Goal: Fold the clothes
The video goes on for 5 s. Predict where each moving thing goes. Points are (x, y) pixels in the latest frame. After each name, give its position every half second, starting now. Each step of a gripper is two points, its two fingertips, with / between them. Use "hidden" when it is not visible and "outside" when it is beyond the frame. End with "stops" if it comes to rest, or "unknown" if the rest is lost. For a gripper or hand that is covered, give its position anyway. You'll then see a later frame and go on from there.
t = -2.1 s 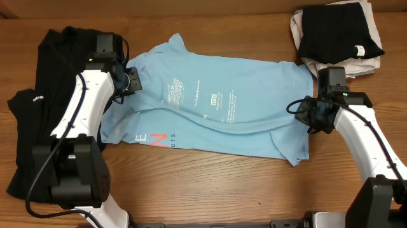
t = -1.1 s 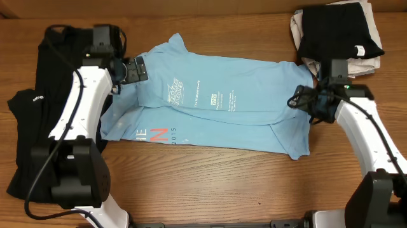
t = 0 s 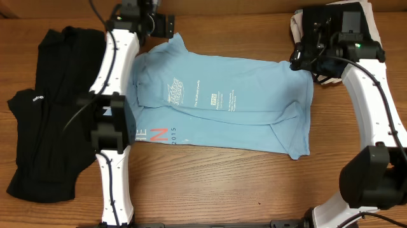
light blue printed T-shirt: (212, 101) (212, 101) (212, 101) (212, 101) (211, 101) (211, 101) (211, 101) (209, 98) (206, 99) (205, 107) (202, 115)
robot's left gripper: (147, 20)/(174, 24) (159, 33)/(184, 38) (170, 40)/(173, 41) (169, 37)/(169, 37) (158, 42)/(158, 42) (157, 44)/(157, 44) (157, 45)/(157, 45) (152, 39)/(152, 39) (142, 51)/(143, 51) (141, 68)/(141, 68) (135, 108)/(141, 109)
robot's right gripper: (291, 60)/(317, 65) (291, 56)/(317, 62) (292, 56)/(316, 61) (292, 50)/(314, 54) (283, 57)/(301, 59) (287, 62)/(302, 64) (295, 64)/(296, 64) (299, 52)/(299, 52) (302, 66)/(302, 67) (306, 80)/(306, 80) (300, 107)/(302, 107)

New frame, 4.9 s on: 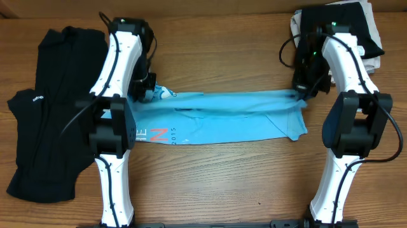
robot's left gripper: (139, 103)/(139, 103) (121, 108)/(150, 111) (120, 59)/(149, 57) (132, 74)/(147, 70) (127, 78)/(139, 73) (134, 86)/(138, 84) (132, 80)/(138, 77) (134, 81)/(135, 81) (129, 98)/(129, 98) (122, 121)/(124, 121) (100, 110)/(131, 107)
robot's right gripper: (302, 101)/(302, 101) (289, 108)/(311, 113) (297, 81)/(320, 86) (296, 80)/(320, 86) (295, 80)/(321, 86) (295, 80)/(321, 86) (294, 80)/(321, 86) (294, 81)/(321, 87) stops

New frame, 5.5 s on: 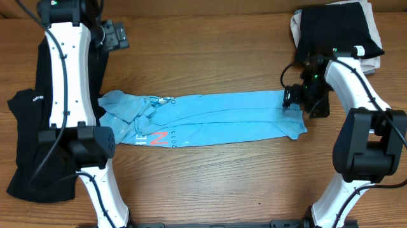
light blue printed T-shirt: (202, 119) (211, 119) (221, 119) (221, 119) (208, 120) (205, 120) (205, 120) (205, 120) (205, 120) (205, 120) (200, 120)
robot's left gripper: (89, 54)/(122, 44) (93, 51)/(126, 41) (94, 51)/(126, 41) (93, 49)/(126, 40) (93, 48)/(126, 39) (93, 52)/(126, 43) (116, 90)/(146, 85) (136, 107)/(162, 107) (138, 114)/(163, 116) (146, 115)/(154, 116) (141, 113)/(141, 113)
robot's right gripper: (284, 111)/(310, 117) (287, 117)/(303, 121) (296, 121)/(297, 121) (324, 109)/(324, 110) (252, 102)/(254, 102) (214, 116)/(231, 114) (247, 98)/(269, 102) (251, 97)/(274, 100) (250, 96)/(275, 99) (250, 95)/(274, 98) (257, 95)/(259, 95)

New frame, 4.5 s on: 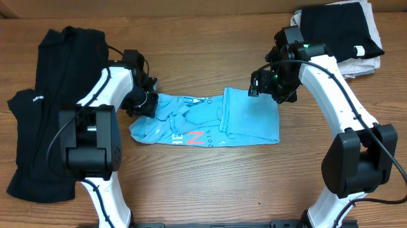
robot's left gripper: (146, 115)/(154, 116) (141, 113)/(141, 113) (131, 86)/(132, 86) (195, 86)/(201, 87) (231, 92)/(259, 104) (166, 64)/(196, 62) (157, 62)/(187, 60) (157, 62)/(187, 60) (157, 64)/(187, 63) stops
robot's right gripper: (250, 95)/(274, 98) (257, 95)/(259, 95) (245, 102)/(245, 102) (290, 84)/(290, 84) (304, 84)/(304, 84) (255, 92)/(266, 92) (224, 128)/(240, 125) (225, 124)/(234, 122) (237, 134)/(237, 134) (236, 139)/(251, 139) (231, 97)/(242, 97)

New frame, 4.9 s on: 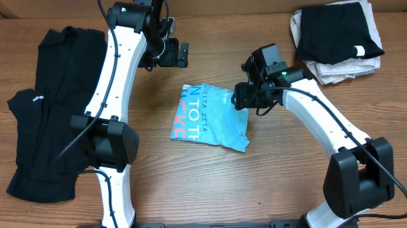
light blue printed T-shirt: (211, 117) (211, 117) (211, 117) (220, 113) (220, 113) (215, 111) (200, 107) (193, 102) (194, 101) (195, 101) (195, 92)
robot's left gripper: (157, 65)/(187, 64) (157, 65)/(187, 64) (157, 65)/(187, 64) (157, 65)/(187, 64) (157, 65)/(187, 64) (157, 65)/(187, 65) (156, 64)/(186, 64) (155, 62)/(185, 62) (152, 61)/(182, 62) (144, 61)/(174, 60) (144, 61)/(174, 60)
robot's right gripper: (232, 100)/(244, 100) (228, 98)/(238, 98) (232, 96)/(232, 96) (251, 90)/(266, 95) (240, 107)/(264, 114) (229, 112)/(250, 120) (212, 112)/(218, 114) (212, 105)/(213, 105) (216, 100)/(237, 109) (209, 101)/(225, 104) (207, 97)/(207, 97)

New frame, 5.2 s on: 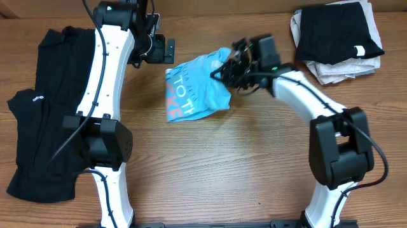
light blue printed T-shirt: (198, 86) (277, 10) (319, 19) (321, 26) (329, 30) (338, 34) stops
robot's right gripper: (214, 73)/(215, 73) outside outside (367, 5)/(368, 9) (393, 30)/(404, 50) (322, 44)/(358, 52) (289, 33)/(324, 33) (272, 50)/(304, 45) (289, 118)/(319, 116) (286, 131)/(315, 130) (290, 129)/(321, 128)

